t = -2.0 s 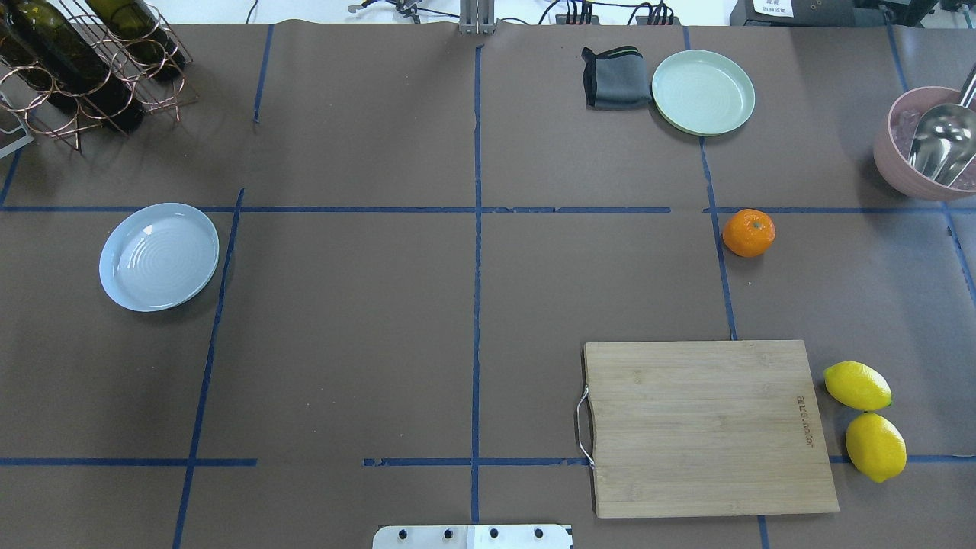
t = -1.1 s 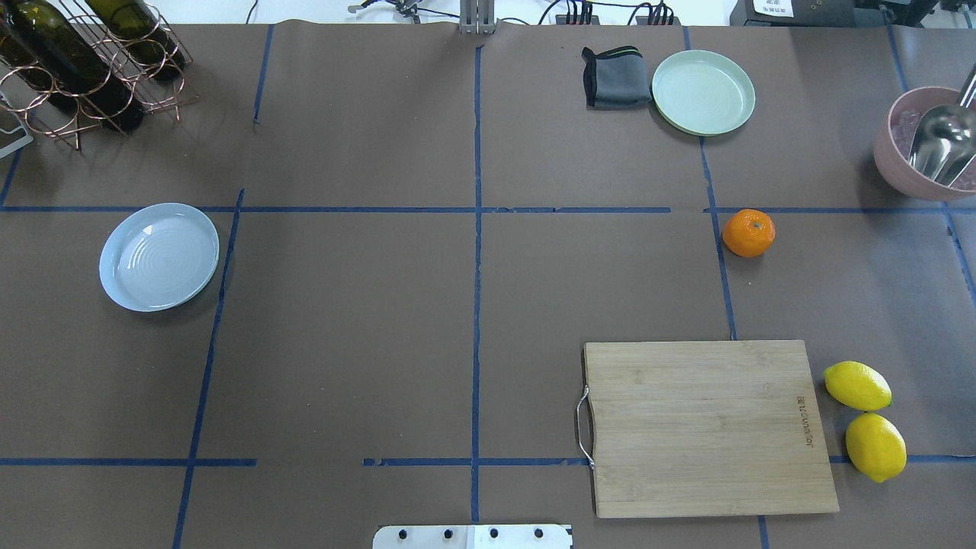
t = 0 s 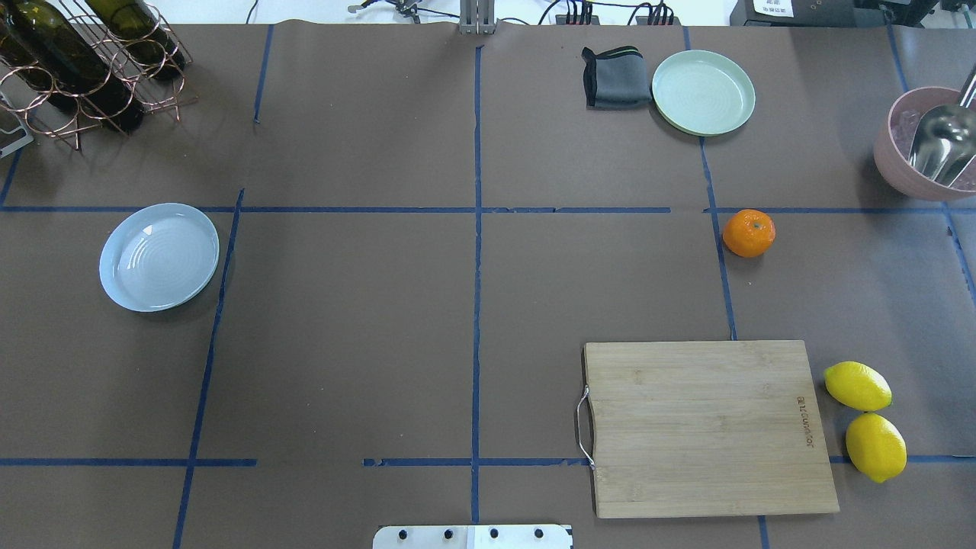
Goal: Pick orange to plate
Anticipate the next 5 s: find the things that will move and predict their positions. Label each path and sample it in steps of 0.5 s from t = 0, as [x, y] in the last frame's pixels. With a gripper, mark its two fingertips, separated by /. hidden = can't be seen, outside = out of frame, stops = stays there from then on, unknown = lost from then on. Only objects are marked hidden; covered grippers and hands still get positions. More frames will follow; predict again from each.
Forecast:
light blue plate: [159, 256] [159, 256] [159, 256] [159, 256] [159, 255] [169, 232] [178, 209] [207, 173] [295, 195] [384, 217] [450, 234]
robot's left gripper: outside [22, 187]/[69, 198] [86, 234]/[133, 239] [94, 250]/[142, 256] [99, 254]/[137, 259] [120, 256]/[123, 257] [109, 247]/[111, 247] [154, 174]/[155, 174] [280, 185]/[281, 184] [366, 228]/[367, 228] [399, 248]/[400, 247]
robot's right gripper: outside outside outside outside outside outside outside [877, 188]/[933, 192] [778, 215]/[833, 217] [738, 223]/[791, 224] [730, 219]/[782, 220]

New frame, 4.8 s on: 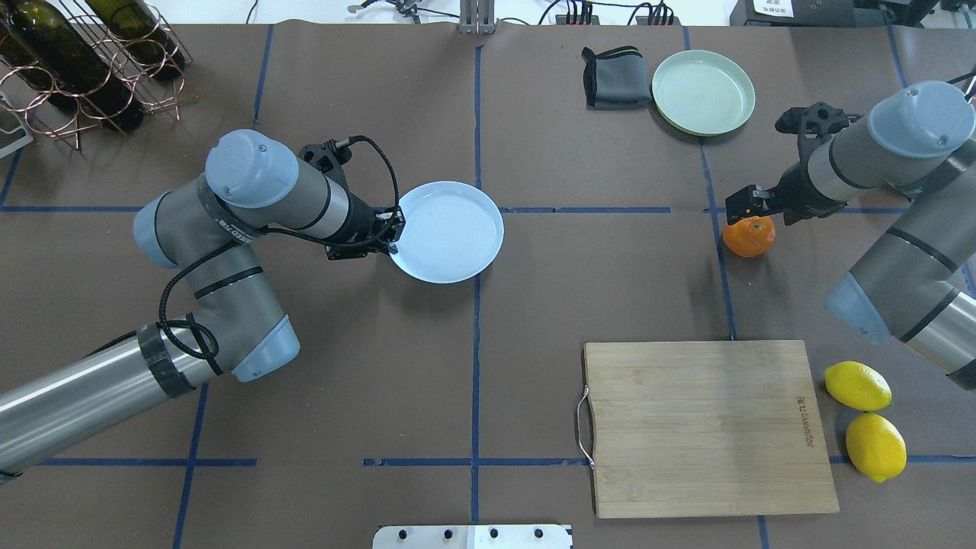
light blue plate: [445, 232] [461, 240] [474, 247] stops
orange: [749, 233] [749, 233] [749, 233] [749, 233] [748, 233] [740, 228] [725, 217] [638, 184] [557, 207] [476, 230] [479, 241]
robot's left gripper: [391, 247]/[392, 247] [414, 251]/[416, 250] [408, 270]/[442, 256] [399, 268]/[446, 248] [395, 261]/[442, 241] [392, 256]/[440, 236] [363, 227]/[411, 209] [246, 162]/[298, 159] [152, 105]/[208, 102] [122, 96]/[179, 91] [114, 91]/[171, 85]
robot's right gripper: [731, 220]/[783, 221] [729, 219]/[781, 220] [726, 218]/[778, 219] [723, 219]/[774, 220] [720, 229]/[772, 230] [715, 235]/[764, 236] [699, 217]/[741, 218] [616, 183]/[658, 187] [500, 186]/[543, 192] [448, 230]/[491, 232] [455, 243]/[502, 244]

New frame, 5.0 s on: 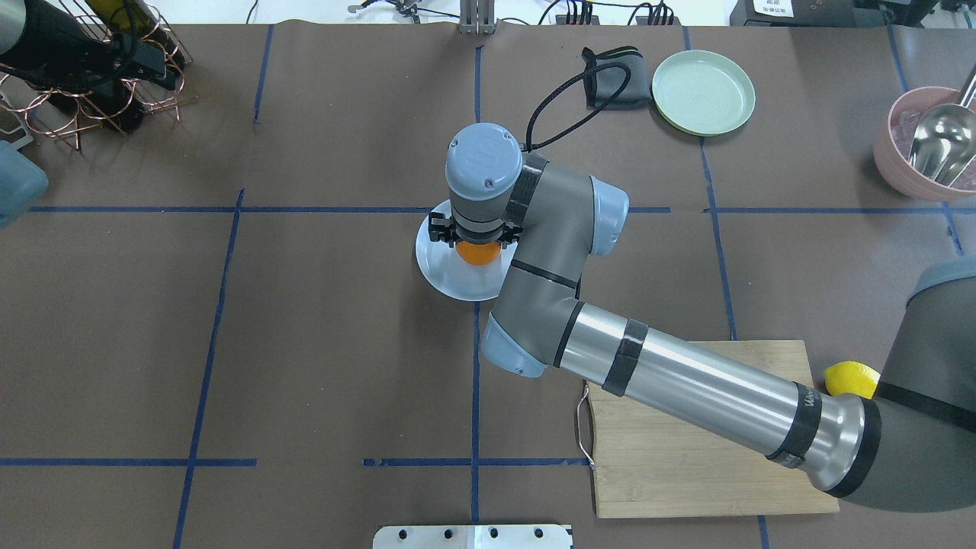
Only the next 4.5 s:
robot's left gripper: [114, 91]/[171, 85] [94, 81]/[152, 74] [21, 65]/[81, 67] outside outside outside outside stops
robot's right gripper: [455, 243]/[502, 244] [457, 214]/[513, 218] [606, 146]/[668, 141] [823, 110]/[885, 93] outside outside outside outside stops

